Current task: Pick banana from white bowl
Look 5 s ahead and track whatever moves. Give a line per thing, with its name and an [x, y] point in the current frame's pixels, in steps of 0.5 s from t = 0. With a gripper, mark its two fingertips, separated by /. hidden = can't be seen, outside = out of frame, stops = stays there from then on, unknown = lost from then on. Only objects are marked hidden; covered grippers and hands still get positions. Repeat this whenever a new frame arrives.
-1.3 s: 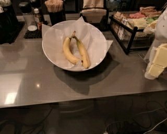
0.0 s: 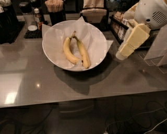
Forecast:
robot gripper: [120, 58]/[120, 51] [109, 54]/[110, 46] [97, 53]/[98, 46] [86, 54]/[87, 47] [79, 54]/[81, 48] [74, 55]/[76, 48] [69, 56]/[73, 49] [65, 57]/[72, 50] [65, 59]/[73, 52] [66, 60]/[74, 53] [67, 61]/[74, 54]

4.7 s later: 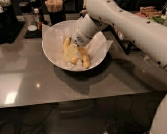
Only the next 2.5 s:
curved yellow banana: [69, 50] [69, 50] [68, 50] [68, 50] [67, 48] [67, 43]
robot gripper: [66, 60]/[74, 54] [67, 61]/[74, 55] [68, 61]/[74, 56] [70, 61]/[74, 55] [73, 58]/[76, 53] [72, 54]/[76, 48]

